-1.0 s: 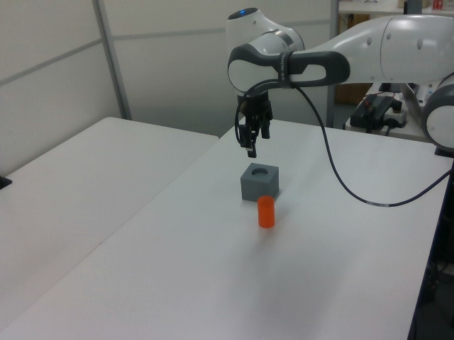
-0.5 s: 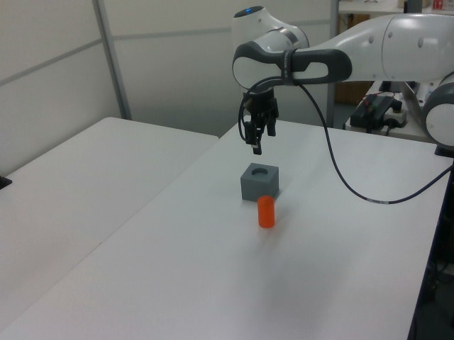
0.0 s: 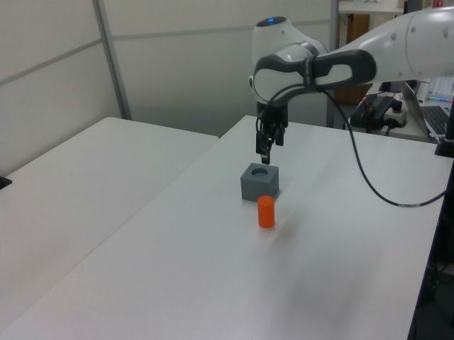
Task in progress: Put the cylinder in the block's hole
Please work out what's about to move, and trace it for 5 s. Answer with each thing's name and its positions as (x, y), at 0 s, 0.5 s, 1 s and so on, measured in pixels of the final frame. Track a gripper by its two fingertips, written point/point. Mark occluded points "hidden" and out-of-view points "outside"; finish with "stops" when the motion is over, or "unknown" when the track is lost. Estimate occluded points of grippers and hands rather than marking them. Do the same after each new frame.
orange cylinder: (266, 212) (266, 212) (266, 212) (266, 212) (264, 212) (253, 173) (263, 158) (264, 159) (248, 164) (206, 174) (180, 185)
gripper: (279, 146)/(267, 163) (280, 174)/(271, 193) (271, 195)/(263, 214) (268, 198)/(260, 217) (262, 202)/(258, 212) (255, 164)/(247, 173) (267, 142)/(258, 148) (268, 150)/(259, 157) (269, 149)/(256, 159) (270, 145)/(254, 157) (274, 128)/(259, 141)

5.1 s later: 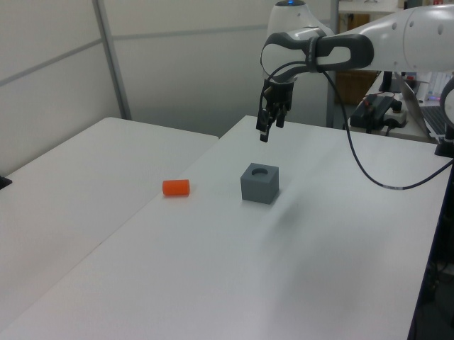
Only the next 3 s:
orange cylinder: (176, 188) (175, 193) (173, 199) (172, 205) (171, 209) (170, 214) (169, 217)

